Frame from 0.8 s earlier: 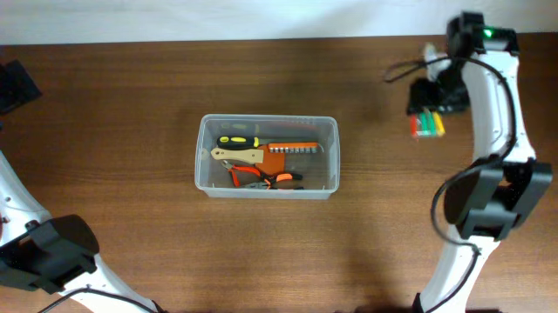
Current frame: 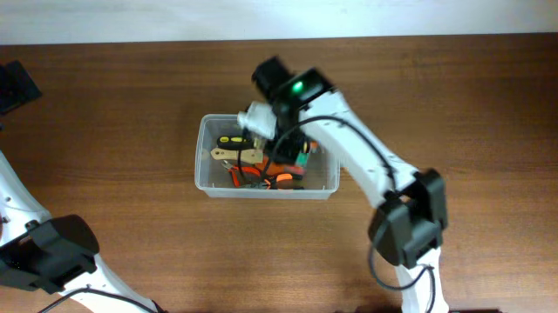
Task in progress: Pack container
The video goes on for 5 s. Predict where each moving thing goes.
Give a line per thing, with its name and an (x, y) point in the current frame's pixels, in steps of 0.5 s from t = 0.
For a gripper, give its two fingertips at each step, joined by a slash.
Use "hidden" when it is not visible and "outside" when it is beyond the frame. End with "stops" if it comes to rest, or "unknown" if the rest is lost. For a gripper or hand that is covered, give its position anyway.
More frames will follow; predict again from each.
robot's left gripper: outside/(30, 89) outside/(30, 89) outside/(30, 89) outside/(30, 89) outside/(30, 89) outside/(30, 89) outside/(30, 89) outside/(30, 89) outside/(30, 89) outside/(30, 89) (18, 107)/(72, 85)
robot's right gripper: (278, 161)/(286, 142) (289, 172)/(298, 136) (266, 78)/(306, 41) (350, 54)/(420, 21) (539, 113)/outside (423, 174)/(488, 158) (383, 207)/(430, 195) (392, 209)/(438, 202) (388, 215)/(433, 209) stops

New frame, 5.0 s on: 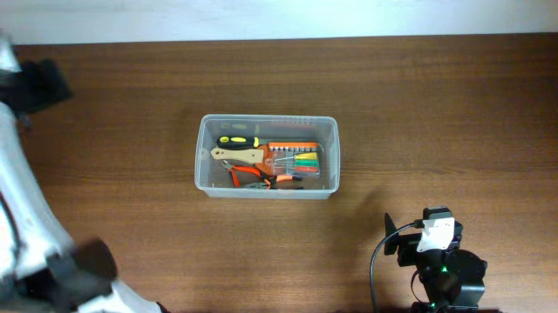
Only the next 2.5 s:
robot's left gripper: (18, 107)/(72, 85) (103, 176)/(163, 172) (127, 208)/(178, 203) (138, 215)/(185, 209) stops

